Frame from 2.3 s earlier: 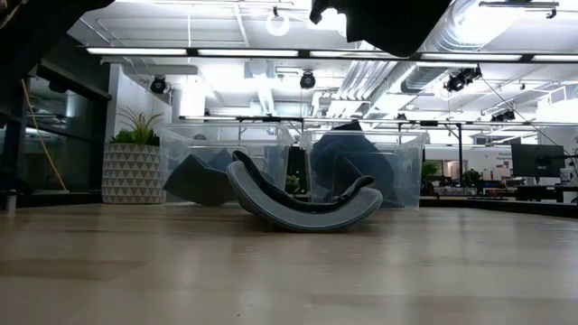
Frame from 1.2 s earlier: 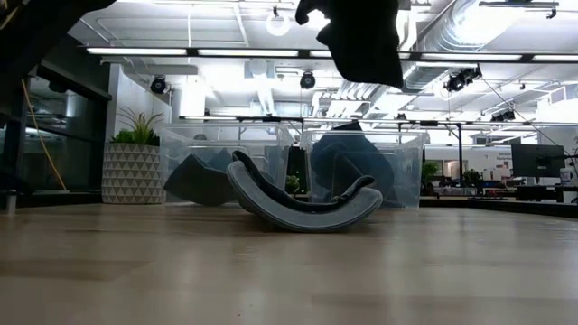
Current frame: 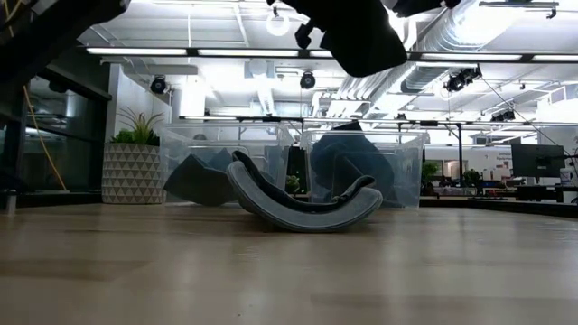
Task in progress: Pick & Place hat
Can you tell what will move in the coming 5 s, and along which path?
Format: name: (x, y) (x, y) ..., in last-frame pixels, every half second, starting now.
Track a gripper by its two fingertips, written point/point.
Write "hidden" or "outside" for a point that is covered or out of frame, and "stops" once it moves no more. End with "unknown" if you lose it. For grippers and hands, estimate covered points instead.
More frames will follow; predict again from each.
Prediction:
black hat: (361, 32) (361, 23) (365, 15) (371, 11) (378, 12) (381, 14) (383, 19) (382, 35) (370, 63) (365, 86) (361, 107)
robot's left gripper: (349, 25)/(349, 25) (346, 15)/(346, 15) (347, 5)/(347, 5) outside (358, 2)/(358, 2) (361, 1)/(361, 1) (361, 2)/(361, 2) (354, 31)/(364, 16) (317, 55)/(330, 47) (287, 60)/(296, 52) (282, 55)/(290, 47)
robot's right gripper: (396, 19)/(393, 13) (387, 10)/(386, 1) (387, 9)/outside (380, 1)/outside outside outside (386, 1)/(386, 1) (394, 10)/(394, 10) (378, 52)/(378, 52) (363, 83)/(363, 83) (356, 109)/(356, 109)

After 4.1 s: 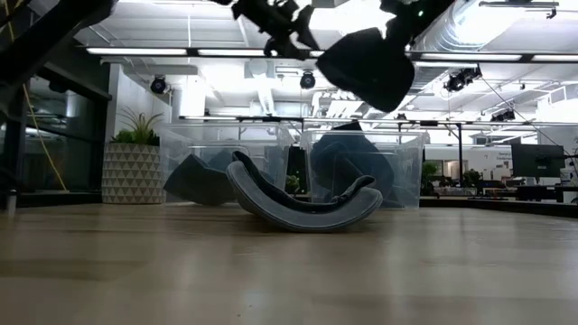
black hat: (368, 69) (364, 90) (361, 112) (360, 131) (360, 143) (359, 143) (359, 143) (359, 144) (359, 144) (356, 162) (355, 164)
robot's left gripper: (310, 56)/(321, 49) (284, 59)/(292, 52) (283, 55)/(290, 47) (284, 54)/(291, 45) (285, 54)/(292, 45) (286, 55)/(292, 46) (285, 57)/(292, 48) stops
robot's right gripper: (375, 61)/(375, 61) (361, 86)/(361, 86) (356, 112)/(356, 112) (365, 131)/(365, 131) (365, 141)/(366, 141) (365, 134)/(368, 135) (379, 121)/(383, 123) (381, 88)/(381, 89) (362, 102)/(362, 102) (363, 133)/(363, 133) (363, 146)/(363, 146)

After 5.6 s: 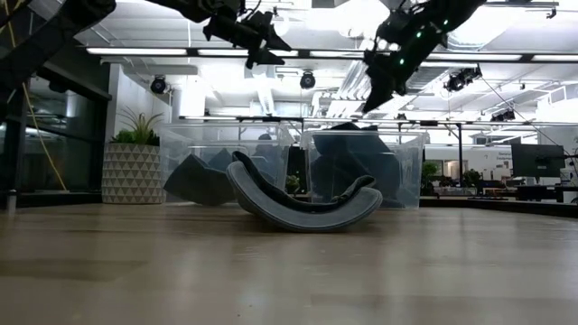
grey visor hat: (303, 201) (303, 201) (303, 201) (303, 201) (303, 201) (303, 201) (303, 201) (303, 201) (303, 201) (302, 202) (298, 166)
robot's left gripper: (286, 60)/(292, 50) (297, 71)/(304, 60) (297, 84)/(312, 73) (270, 53)/(292, 43) (244, 57)/(274, 50) (220, 109)/(253, 102) (231, 158)/(263, 140) (229, 177)/(260, 156) (247, 206)/(280, 183) (261, 195)/(262, 194) (276, 179)/(276, 179)
robot's right gripper: (364, 114)/(364, 114) (381, 74)/(385, 76) (390, 68)/(394, 73) (390, 60)/(392, 67) (392, 50)/(393, 58) (394, 38)/(395, 48) (398, 36)/(398, 46) (399, 36)/(398, 46) (400, 38)/(400, 48) stops

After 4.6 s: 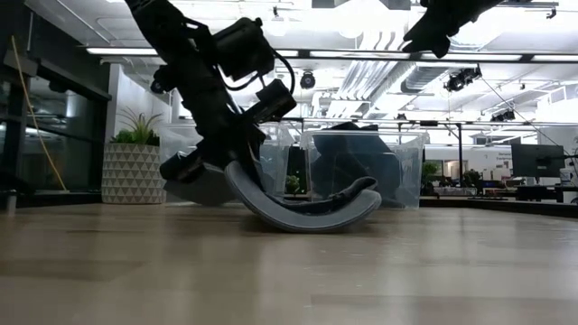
grey visor hat: (302, 202) (296, 157) (291, 111) (283, 77) (260, 89) (237, 97) (228, 94) (230, 88) (240, 75) (248, 67) (253, 66)
robot's left gripper: (260, 195)/(261, 195) (279, 172)/(279, 172) (287, 95)/(287, 95) (261, 49)/(261, 49) (237, 57)/(237, 57) (221, 92)/(221, 92) (219, 81)/(219, 81) (221, 74)/(221, 74) (229, 62)/(229, 62) (236, 53)/(236, 53) (244, 54)/(244, 54)
robot's right gripper: (403, 41)/(402, 51) (403, 41)/(402, 51) (403, 41)/(402, 51) (402, 41)/(402, 51) (402, 40)/(402, 51) (402, 40)/(401, 50) (402, 41)/(401, 51) (367, 26)/(364, 43) (321, 35)/(320, 54) (314, 54)/(316, 70) (312, 61)/(314, 77)

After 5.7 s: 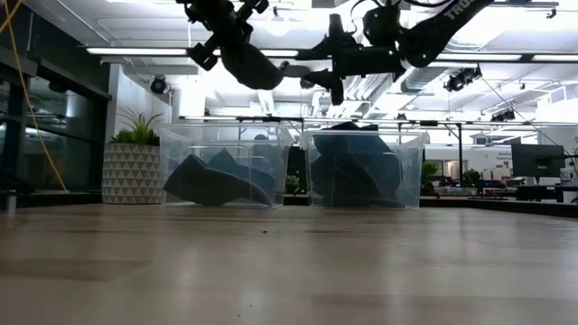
grey visor hat: (259, 67) (266, 61) (271, 65) (275, 70) (262, 92) (248, 115) (236, 136) (234, 148) (230, 153) stops
robot's left gripper: (246, 54)/(246, 54) (247, 54)/(247, 54) (251, 55)/(252, 54) (223, 28)/(238, 25) (206, 26)/(219, 22) (214, 34)/(225, 26) (219, 32)/(229, 24) (219, 34)/(230, 25) (219, 34)/(230, 26) (220, 39)/(230, 30) (206, 70)/(215, 63)
robot's right gripper: (296, 58)/(297, 73) (296, 67)/(297, 68) (301, 72)/(301, 72) (313, 82)/(313, 83) (288, 94)/(288, 95) (264, 113)/(264, 113) (264, 129)/(264, 129) (265, 137)/(265, 137) (264, 138)/(265, 140) (266, 115)/(269, 119) (296, 69)/(298, 75)

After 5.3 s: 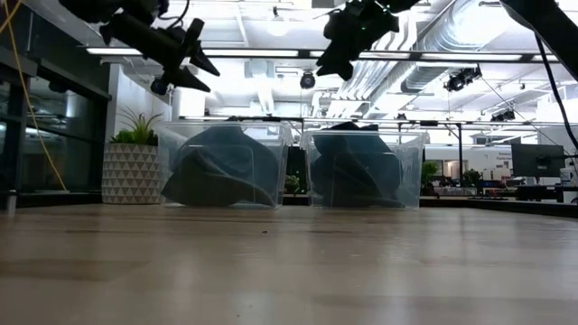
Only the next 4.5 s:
robot's left gripper: (213, 85)/(221, 74) (221, 95)/(228, 82) (216, 95)/(221, 79) (218, 90)/(222, 72) (201, 96)/(207, 77) (194, 97)/(201, 78) (182, 95)/(185, 75) (181, 81)/(183, 62) (177, 58)/(175, 37) (159, 72)/(157, 52)
robot's right gripper: (317, 65)/(317, 73) (333, 57)/(330, 69) (378, 51)/(377, 63) (420, 47)/(417, 63) (434, 35)/(429, 54) (448, 24)/(441, 43) (447, 31)/(439, 51) (456, 24)/(446, 45) (460, 26)/(450, 46) (460, 28)/(450, 49)

